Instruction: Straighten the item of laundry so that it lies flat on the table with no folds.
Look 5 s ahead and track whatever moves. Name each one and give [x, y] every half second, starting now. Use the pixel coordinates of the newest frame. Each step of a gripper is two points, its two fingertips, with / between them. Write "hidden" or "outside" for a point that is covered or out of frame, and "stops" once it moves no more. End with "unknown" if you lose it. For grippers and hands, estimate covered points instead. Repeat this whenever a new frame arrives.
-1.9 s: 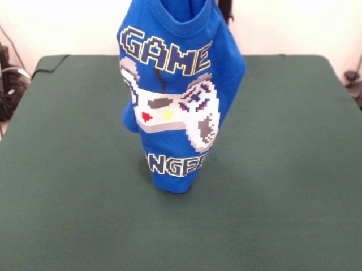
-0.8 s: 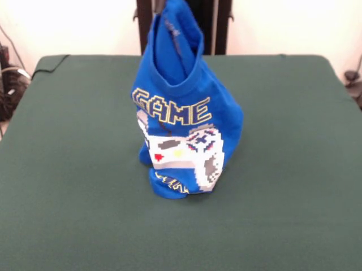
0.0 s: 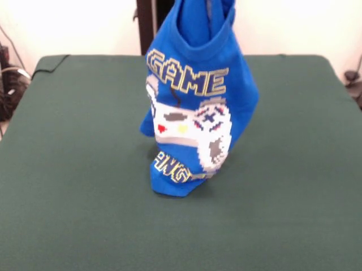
blue printed T-shirt: [199, 90] [192, 48] [116, 20] [80, 9] [46, 20] [8, 56] [66, 71] [115, 82] [148, 85] [176, 81] [177, 80]
gripper: outside outside outside outside outside outside outside outside [185, 0]/[185, 0] outside outside

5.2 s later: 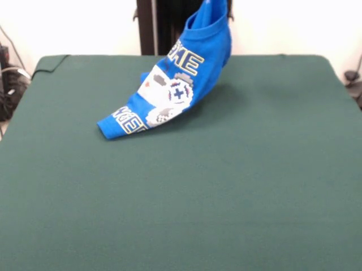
blue printed T-shirt: [178, 80] [177, 79] [178, 84] [178, 83] [177, 85] [176, 95] stops
gripper: outside outside outside outside outside outside outside outside outside [177, 8]/[167, 2] [179, 25]/[168, 19]

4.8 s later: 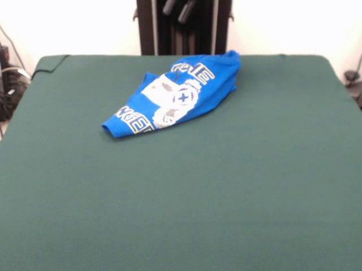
gripper: [179, 21]/[168, 15] [182, 29]/[171, 23] [190, 28]/[178, 23] [195, 27]/[184, 21] [199, 27]/[187, 21] [199, 28]/[186, 22] [195, 40]/[182, 35] [195, 53]/[182, 48] [194, 57]/[181, 53] [193, 58]/[181, 53] [194, 60]/[182, 56]

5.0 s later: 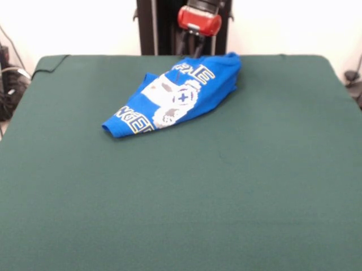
gripper: [194, 60]/[182, 56] [196, 64]/[183, 60] [195, 67]/[182, 64] [197, 63]/[183, 60] [195, 57]/[181, 54] [195, 56]/[182, 52] [199, 47]/[186, 44] [190, 29]/[177, 25] [178, 38]/[165, 34] [179, 59]/[166, 56] [177, 68]/[164, 66]

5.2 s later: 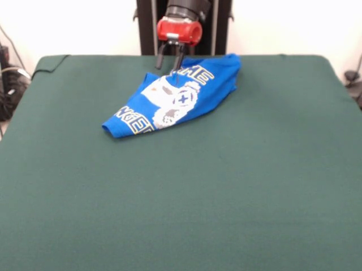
gripper: [174, 70]/[161, 68] [168, 71]/[154, 70] [167, 68]/[152, 68] [159, 73]/[145, 73] [157, 86]/[144, 86] [158, 87]/[144, 87] [158, 87]/[144, 87] [158, 87]/[144, 86] [157, 87]/[143, 86] [154, 85]/[140, 85] [154, 78]/[140, 77]

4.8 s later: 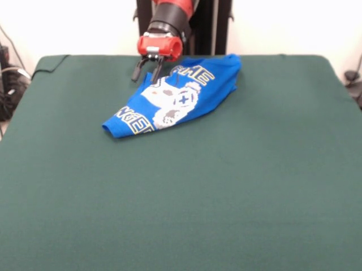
gripper: [151, 81]/[138, 80] [156, 76]/[143, 75] [158, 77]/[145, 76] [157, 79]/[144, 78] [153, 82]/[140, 80] [151, 84]/[138, 82] [150, 84]/[137, 82] [150, 84]/[137, 83] [150, 84]/[137, 83] [150, 84]/[137, 83] [153, 84]/[140, 83]

